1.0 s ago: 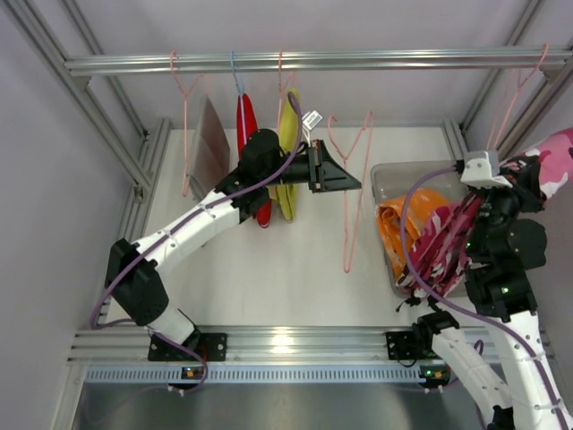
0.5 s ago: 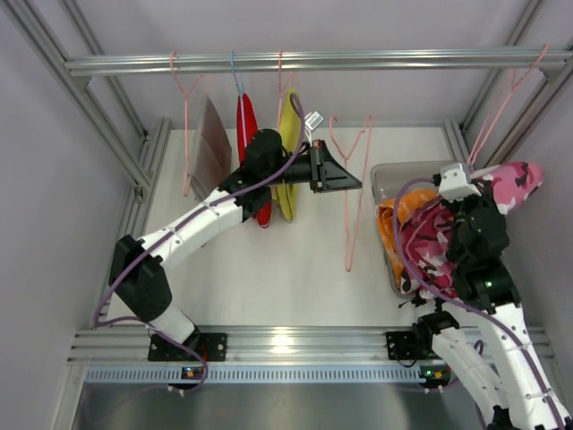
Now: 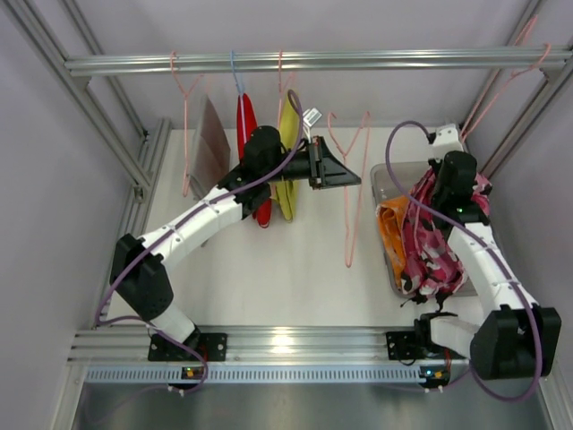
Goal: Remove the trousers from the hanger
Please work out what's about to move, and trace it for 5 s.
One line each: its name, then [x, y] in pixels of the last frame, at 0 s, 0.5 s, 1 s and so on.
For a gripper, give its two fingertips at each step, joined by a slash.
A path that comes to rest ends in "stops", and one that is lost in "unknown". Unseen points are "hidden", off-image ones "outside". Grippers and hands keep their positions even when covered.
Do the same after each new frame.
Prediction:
pink camouflage trousers: [441, 230] [434, 227] [427, 225] [426, 223] [426, 220] stops
pink wire hanger: [353, 183] [350, 183] [348, 183] [352, 197] [360, 195] [369, 199] [369, 200] [366, 200] [393, 203] [431, 169] [458, 126]
pink wire hanger: [501, 86] [506, 106] [509, 124] [511, 116] [506, 118] [513, 118] [507, 118] [502, 117] [509, 117] [502, 117] [508, 117]
robot's left gripper: [361, 180]/[361, 180] [360, 177]/[360, 177] [356, 185]/[356, 185] [363, 211]/[363, 211] [375, 196]/[375, 196] [379, 199]/[380, 199] [382, 202]/[382, 202] [384, 201]/[388, 201] [343, 195]/[371, 201] [311, 166]/[338, 174] [299, 156]/[326, 162]
robot's right gripper: [461, 166]/[464, 166] [438, 165]/[453, 161] [422, 193]/[446, 183] [396, 206]/[412, 196] [372, 222]/[382, 213] [359, 222]/[367, 215] [369, 225]/[386, 212] [365, 226]/[366, 225] [393, 218]/[394, 218] [438, 190]/[439, 190] [460, 137]/[462, 137]

